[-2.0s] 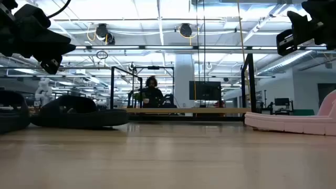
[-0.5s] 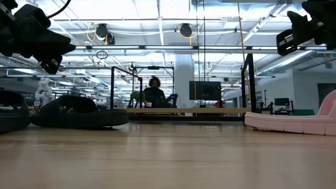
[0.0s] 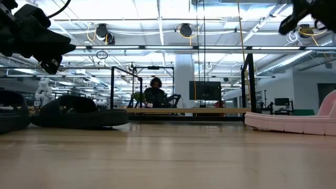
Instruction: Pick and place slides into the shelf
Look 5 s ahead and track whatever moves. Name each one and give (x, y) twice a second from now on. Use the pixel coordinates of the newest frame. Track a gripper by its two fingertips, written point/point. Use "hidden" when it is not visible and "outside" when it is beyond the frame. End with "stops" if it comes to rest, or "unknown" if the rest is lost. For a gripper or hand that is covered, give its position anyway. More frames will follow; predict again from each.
robot's left gripper: (73, 48)/(69, 42) (78, 25)/(75, 18) outside outside outside (60, 25)/(60, 19) (66, 29)/(67, 24) (66, 40)/(68, 35) (65, 50)/(66, 47) (57, 55)/(59, 52) (45, 48)/(45, 42)

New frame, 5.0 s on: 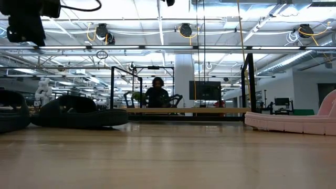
robot's left gripper: (43, 45)/(44, 40) outside outside outside outside outside outside outside outside/(0, 65) (3, 69)/(8, 62) outside
robot's right gripper: outside outside/(136, 1) stops

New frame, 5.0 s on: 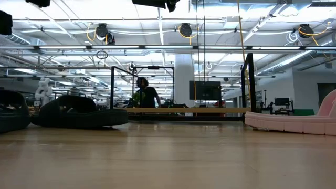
robot's right gripper: outside/(136, 3) outside/(136, 3) outside/(136, 2) (135, 2)/(137, 5) (136, 5)/(138, 8) (136, 6)/(138, 9) stops

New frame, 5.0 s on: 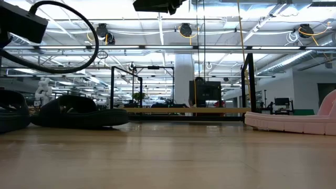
black slide sandal: (9, 112) (9, 112) (9, 110) (9, 99) (10, 88) (14, 69) (34, 48) (107, 17) (127, 31) (141, 60) (145, 77)
robot's left gripper: outside outside outside outside outside outside (29, 34)/(29, 34) (111, 15)/(111, 15) (138, 27)/(138, 27) (149, 57)/(149, 57) (151, 69)/(151, 69)
robot's right gripper: (137, 8)/(139, 10) (137, 9)/(139, 11) (138, 11)/(140, 13) (138, 11)/(140, 13) (139, 14)/(141, 16) (153, 23)/(157, 23) (158, 30)/(162, 30) (165, 34)/(169, 35) (186, 27)/(190, 27) (202, 10)/(207, 9) (203, 8)/(208, 8)

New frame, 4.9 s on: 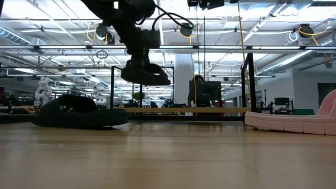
black slide sandal: (145, 74) (144, 88) (143, 92) (139, 97) (138, 99) stops
robot's left gripper: (150, 67)/(150, 67) (150, 81)/(150, 81) (149, 86)/(149, 86) (145, 91)/(145, 91) (141, 94)/(141, 94) (143, 90)/(143, 90) (141, 93)/(141, 93) (140, 92)/(139, 94) (136, 92)/(135, 96) (136, 85)/(134, 91) (138, 62)/(137, 68)

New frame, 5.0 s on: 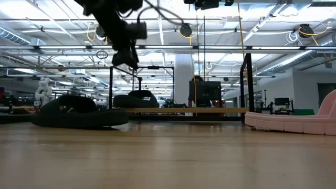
robot's left gripper: (138, 62)/(137, 68) (120, 39)/(120, 44) (70, 54)/(71, 49) (60, 50)/(65, 44) (49, 44)/(58, 35) (25, 41)/(35, 32) (22, 46)/(32, 41) (33, 63)/(43, 61) (38, 88)/(49, 83) (48, 100)/(58, 96) (50, 106)/(60, 102)
robot's right gripper: (197, 8)/(201, 8) (193, 4)/(197, 5) outside outside outside outside outside outside outside stops

